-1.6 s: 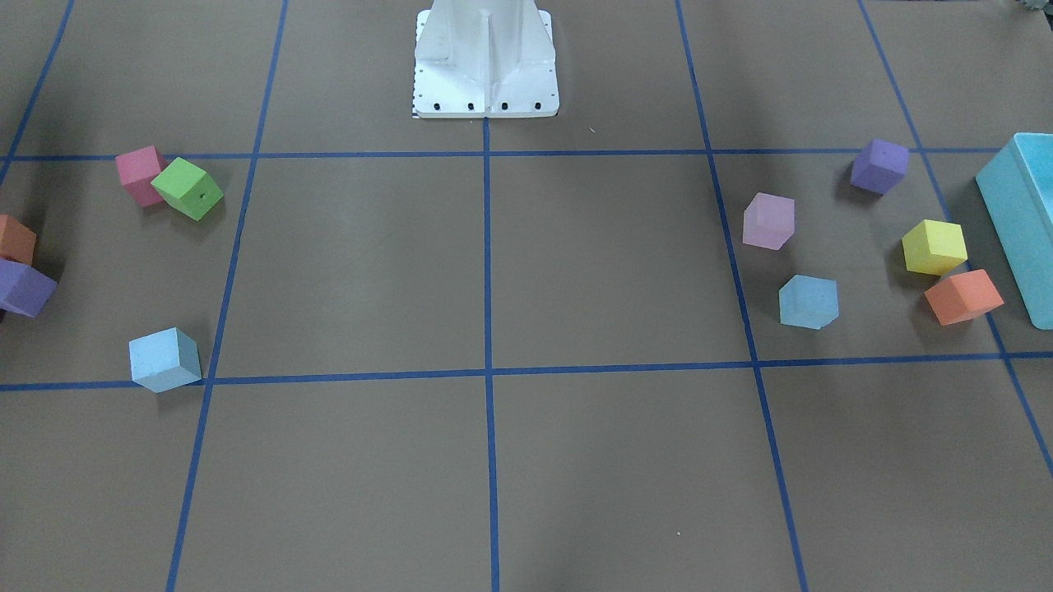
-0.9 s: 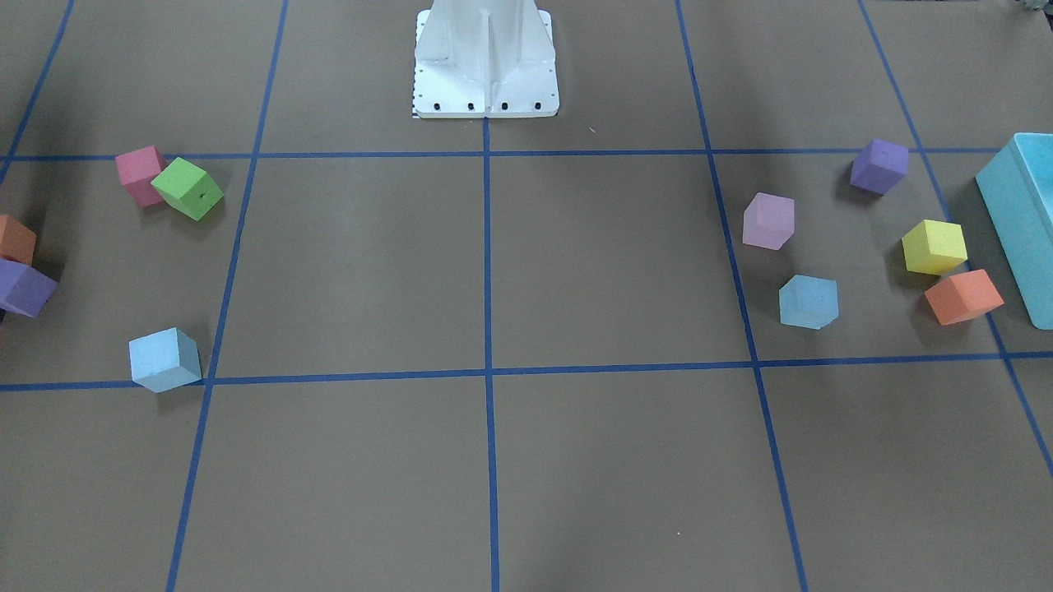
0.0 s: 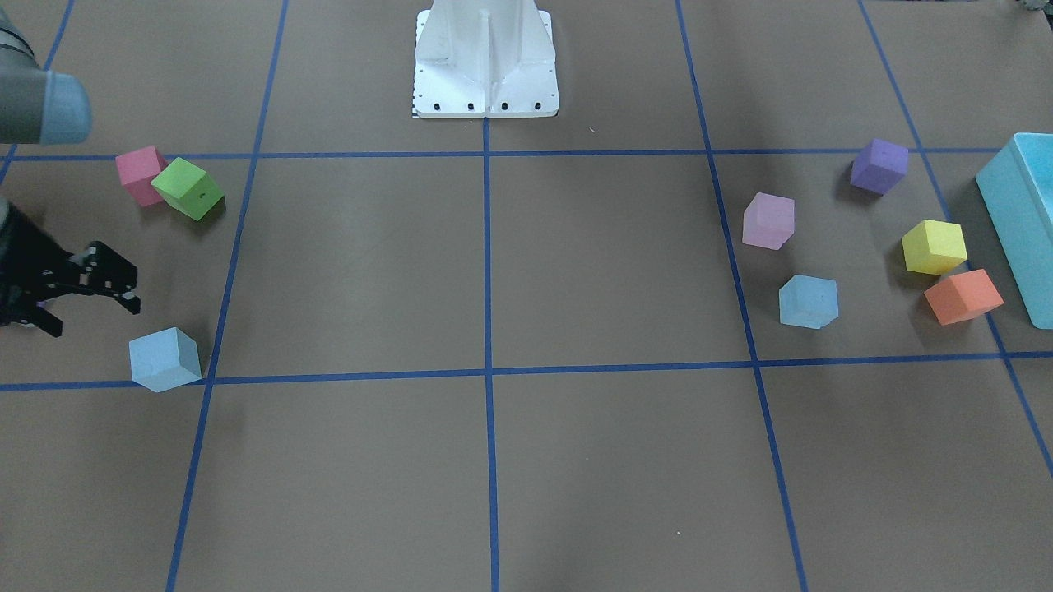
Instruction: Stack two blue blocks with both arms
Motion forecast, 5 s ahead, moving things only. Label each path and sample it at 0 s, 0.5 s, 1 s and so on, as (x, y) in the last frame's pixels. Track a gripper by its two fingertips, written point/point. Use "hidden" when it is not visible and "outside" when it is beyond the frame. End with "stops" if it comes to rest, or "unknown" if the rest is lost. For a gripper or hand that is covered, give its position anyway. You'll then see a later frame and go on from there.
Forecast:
light blue block: (164, 360) (164, 360) (166, 360) (182, 360) (198, 360) (235, 353) (425, 297) (456, 278) (486, 259) stops
robot's right gripper: (132, 313)/(58, 335) (201, 352)/(134, 371) (194, 358)/(128, 380) (197, 360)/(133, 379) (204, 364)/(162, 378) (292, 355)/(249, 364) (451, 301)/(411, 298) (507, 266)/(470, 262) (509, 266)/(474, 265) (521, 268)/(470, 268) (481, 263)/(411, 264)

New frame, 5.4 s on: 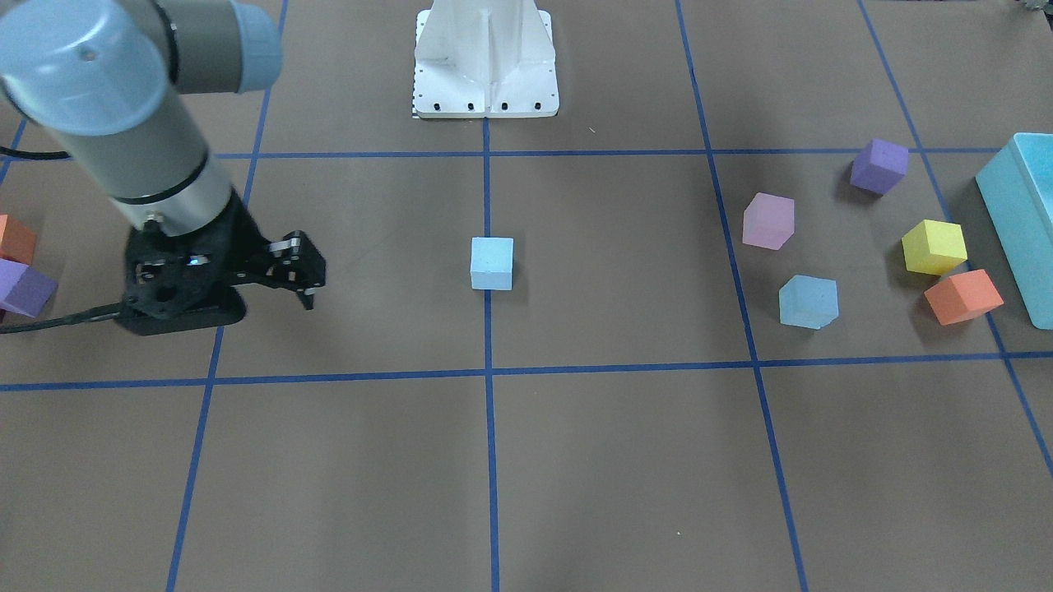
light blue block: (808, 301) (808, 301) (808, 301) (808, 301) (808, 301) (808, 301) (808, 301) (797, 303) (774, 307) (752, 311) (696, 300)
robot's left gripper: outside outside outside/(1042, 258) (973, 286)/(911, 274) (869, 285)/(815, 280) (836, 294)/(782, 289) (842, 298)/(786, 291) (843, 312)/(788, 306) (825, 318)/(789, 314) (795, 319)/(762, 315) (704, 321)/(668, 321)
robot's right gripper: (316, 306)/(234, 317) (47, 308)/outside outside outside stops

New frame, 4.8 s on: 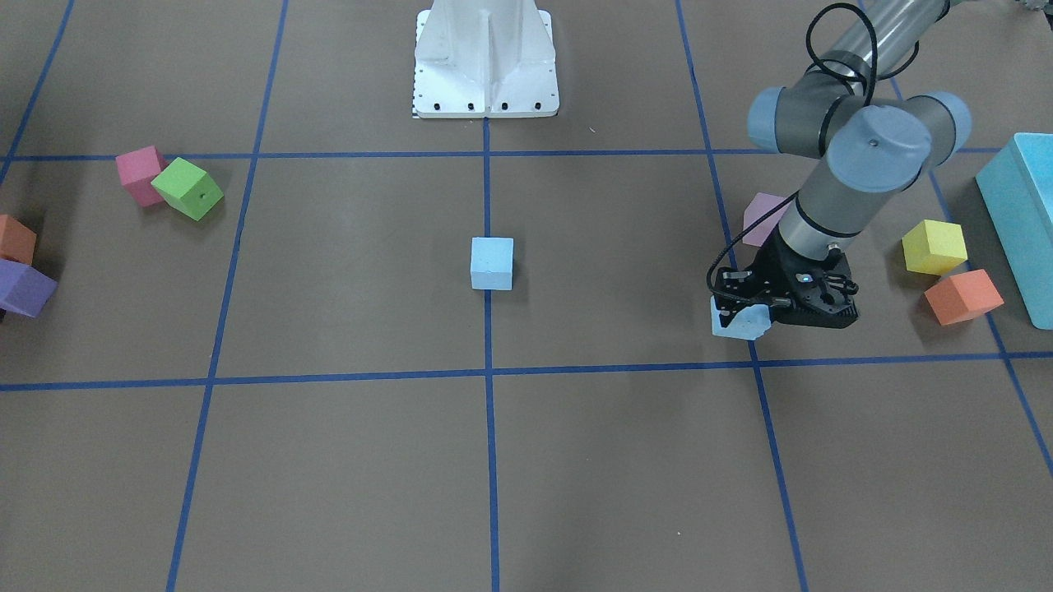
light blue block: (740, 312) (651, 288) (561, 263) (496, 244) (492, 241) stops
robot's left gripper: (761, 327)/(726, 324) (631, 299)/(595, 301) (540, 259)/(505, 260) (514, 259)/(479, 260) (510, 257)/(475, 258) (507, 255)/(473, 255) (511, 253)/(467, 253) (532, 233)/(467, 232) (695, 248)/(625, 240) (961, 269)/(881, 251) outside

